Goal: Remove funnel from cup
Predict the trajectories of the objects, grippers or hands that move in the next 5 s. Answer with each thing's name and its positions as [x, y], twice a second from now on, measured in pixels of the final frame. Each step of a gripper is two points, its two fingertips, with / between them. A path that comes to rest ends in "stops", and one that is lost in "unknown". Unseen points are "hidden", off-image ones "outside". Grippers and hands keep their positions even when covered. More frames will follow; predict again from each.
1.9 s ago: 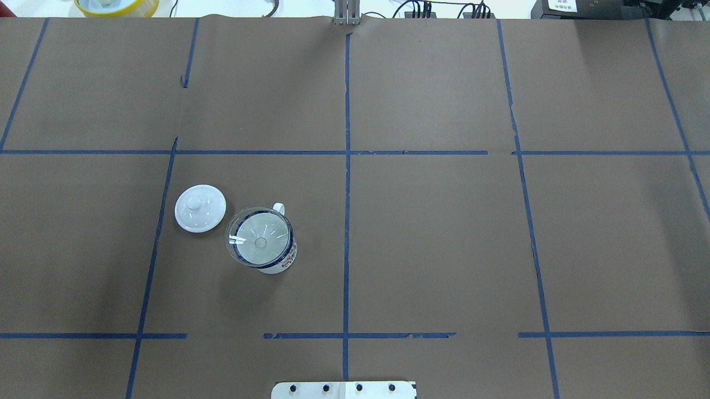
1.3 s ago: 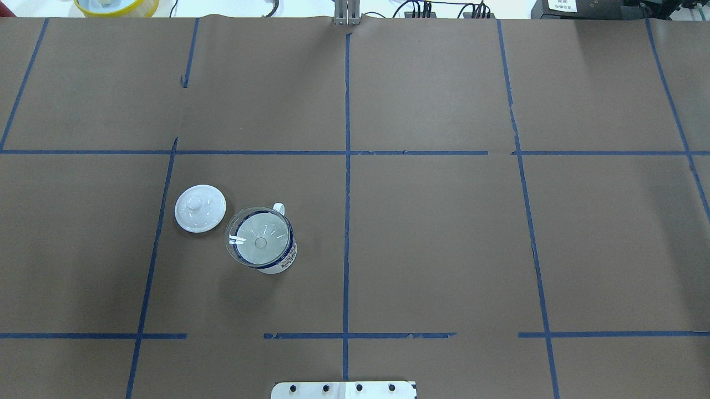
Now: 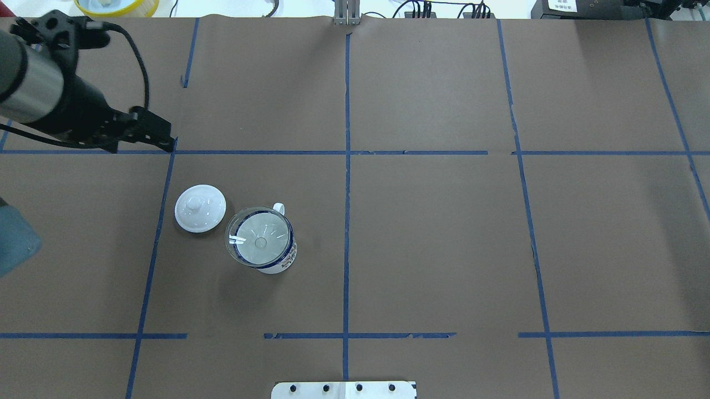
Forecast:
clear glass funnel: [260, 237] [260, 237] [260, 237] [260, 237] [260, 237] [260, 237] [256, 237] [251, 236] [239, 232] [220, 173] [233, 110]
robot's left gripper: [118, 145]/[170, 145] [181, 174]/[236, 177] [217, 193]/[270, 198] [250, 219]/[299, 221] [264, 232]/[306, 233] [270, 235]/[302, 236] [280, 236]/[294, 237] [287, 235]/[289, 235] [274, 229]/[276, 229] [250, 167]/[252, 167] [259, 82]/[261, 81]

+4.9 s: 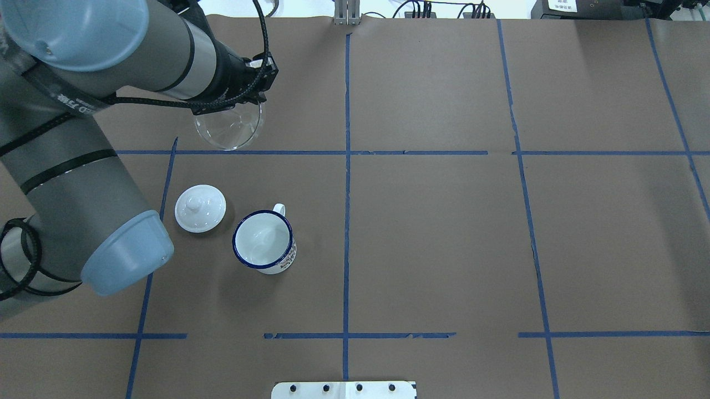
clear glass funnel: [230, 117] [245, 87] [244, 85] [241, 96] [243, 103] stops
robot's left gripper: [258, 100]/[261, 99] [258, 55]/[259, 53] [244, 52]/[245, 50] [243, 71]/[243, 70] [246, 83]/[246, 80] [244, 98]/[250, 74] [238, 106]/[257, 75] [219, 133]/[251, 110] [192, 157]/[232, 146] [176, 178]/[217, 173] [174, 187]/[215, 183]

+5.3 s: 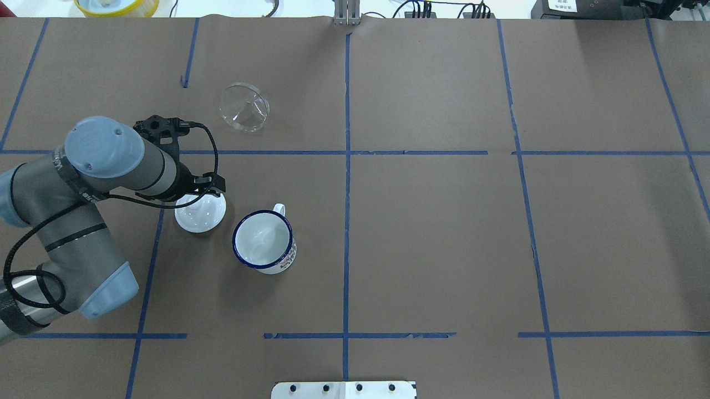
white lid with knob: [200, 208] [200, 208] [200, 208] [198, 208] [197, 208] [197, 208] [192, 202] [186, 195] [197, 197] [224, 207] [239, 221]
robot's left gripper: [177, 196]/[217, 192] [182, 204]/[217, 201] [186, 205]/[213, 203] [184, 205]/[208, 204] [182, 201]/[207, 200] [182, 201]/[205, 200] [184, 202]/[201, 201] [181, 199]/[197, 198] [169, 178]/[188, 177] [212, 200]/[231, 196] [244, 224]/[262, 219]

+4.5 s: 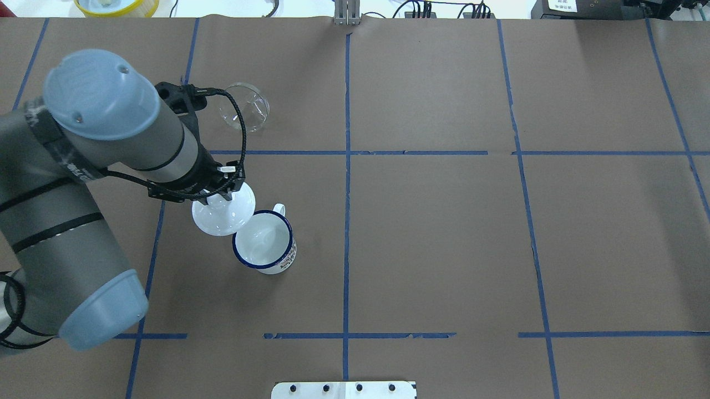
white lid with knob: [223, 206] [238, 220] [253, 234] [261, 240] [262, 240] [263, 239] [263, 239] [263, 238] [261, 234] [259, 230] [257, 228]
robot's left gripper: [206, 197]/[226, 193] [243, 223]/[262, 218] [248, 233]/[266, 228] [248, 235]/[266, 231] [248, 235]/[266, 231] [250, 234]/[268, 229] [250, 233]/[268, 229] [250, 232]/[268, 228] [248, 229]/[266, 225] [245, 222]/[263, 218] [245, 221]/[263, 217]

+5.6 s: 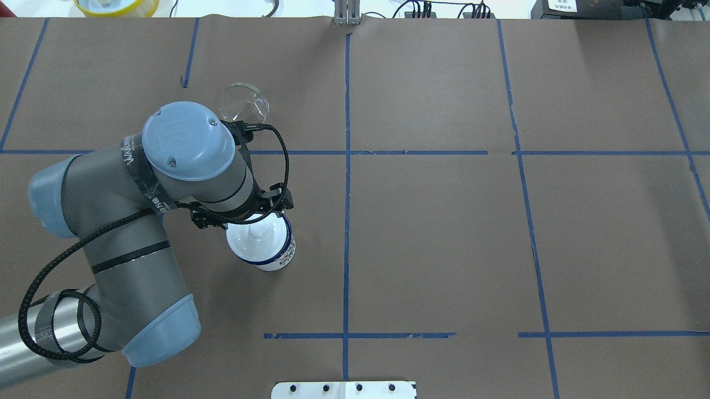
robot's left gripper: [229, 223]/[276, 213] [229, 223]/[277, 213] [236, 219]/[283, 209] [233, 220]/[279, 210] [234, 219]/[280, 211] [236, 220]/[282, 212] [232, 208]/[278, 200] [184, 126]/[232, 126] [60, 66]/[111, 72] outside outside

